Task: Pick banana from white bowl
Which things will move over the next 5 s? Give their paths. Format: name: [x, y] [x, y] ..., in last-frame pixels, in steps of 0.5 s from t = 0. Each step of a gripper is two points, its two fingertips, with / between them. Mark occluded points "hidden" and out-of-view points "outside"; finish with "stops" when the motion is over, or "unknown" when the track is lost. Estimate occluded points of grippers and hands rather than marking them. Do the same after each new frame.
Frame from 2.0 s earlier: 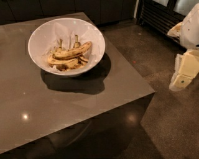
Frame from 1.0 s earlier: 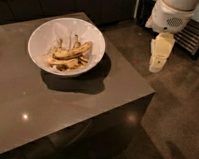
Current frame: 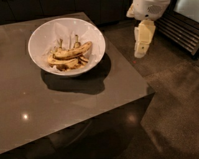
robot gripper: [139, 56]/[128, 16] [132, 51]/[120, 12] [127, 48]/[116, 8] [121, 43]/[108, 6] [117, 41]/[103, 4] [114, 39]/[99, 2] [111, 37]/[96, 0] [108, 37]/[94, 0] [103, 38]/[92, 6] [97, 39]/[90, 13] [95, 41]/[89, 16]

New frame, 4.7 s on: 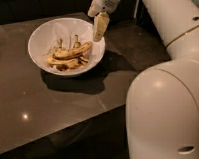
robot gripper: [96, 40]/[90, 15] [95, 42]/[89, 15] [95, 42]/[88, 13] [90, 44]/[84, 20] [86, 46]/[82, 25] [84, 48]/[80, 29] [81, 50]/[77, 34] [80, 52]/[77, 38] [80, 55]/[77, 43] [80, 56]/[78, 46] [80, 55]/[78, 46]

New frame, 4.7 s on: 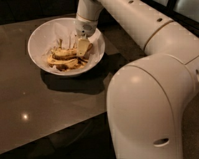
spotted yellow banana: [72, 51] [72, 50] [72, 49] [72, 47] [72, 46] [72, 44] [72, 44] [72, 45] [73, 48] [73, 53] [72, 61]
robot gripper: [80, 56]/[78, 47] [79, 55]/[78, 46] [79, 54]/[78, 44] [79, 53]/[78, 43] [79, 51]/[78, 42] [79, 50]/[78, 40] [79, 51]/[77, 40] [79, 52]/[77, 41] [80, 57]/[78, 44] [80, 64]/[78, 49] [78, 73]/[77, 56]

